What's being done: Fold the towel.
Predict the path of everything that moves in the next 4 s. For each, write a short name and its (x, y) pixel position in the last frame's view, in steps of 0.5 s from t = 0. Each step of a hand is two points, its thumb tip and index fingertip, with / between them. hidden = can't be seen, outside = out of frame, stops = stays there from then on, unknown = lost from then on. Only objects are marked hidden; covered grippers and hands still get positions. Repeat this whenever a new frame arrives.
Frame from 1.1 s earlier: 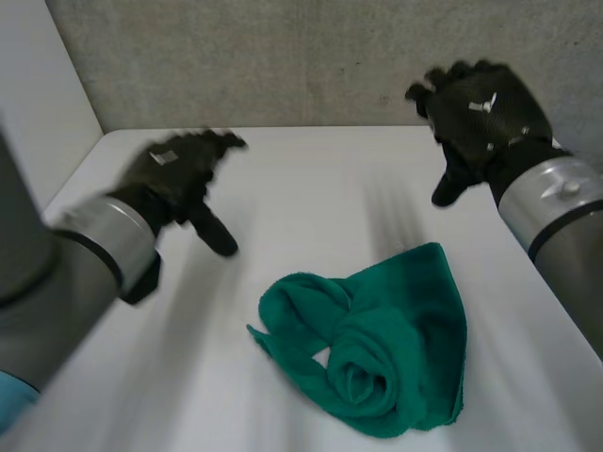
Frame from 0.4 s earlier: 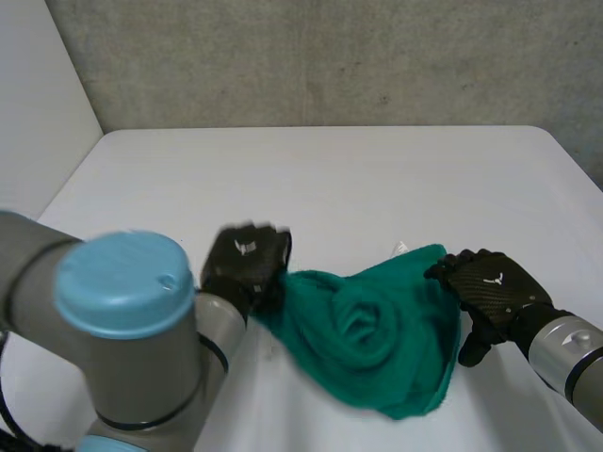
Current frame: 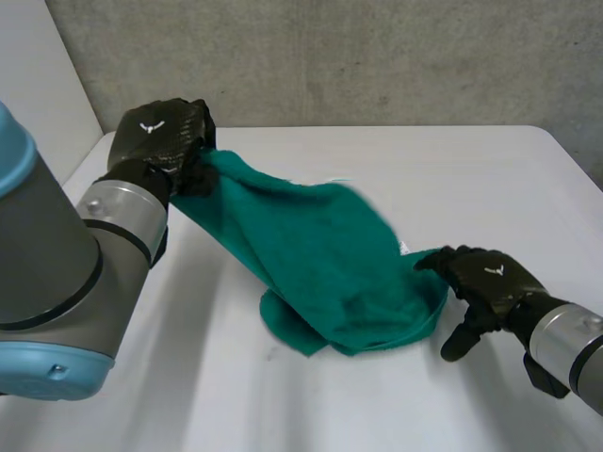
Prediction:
green towel: (306, 254) (247, 193) (241, 190) (275, 202) (305, 239) (283, 129) (286, 240) stops
left black robot hand: (209, 184)/(209, 160) (138, 19)/(148, 2) (107, 34)/(118, 14) (81, 80)/(75, 51) (126, 173)/(127, 150) (89, 129)/(86, 106) (144, 278)/(146, 244) (149, 300)/(158, 229) (134, 319)/(152, 268)
right black robot hand: (449, 354)/(416, 266) (412, 283)/(383, 209) (415, 290)/(392, 228) (499, 160)/(489, 135) (482, 180)/(470, 162) (495, 127)/(483, 103) (450, 274)/(435, 248) (457, 273)/(442, 246) (467, 271)/(453, 245)

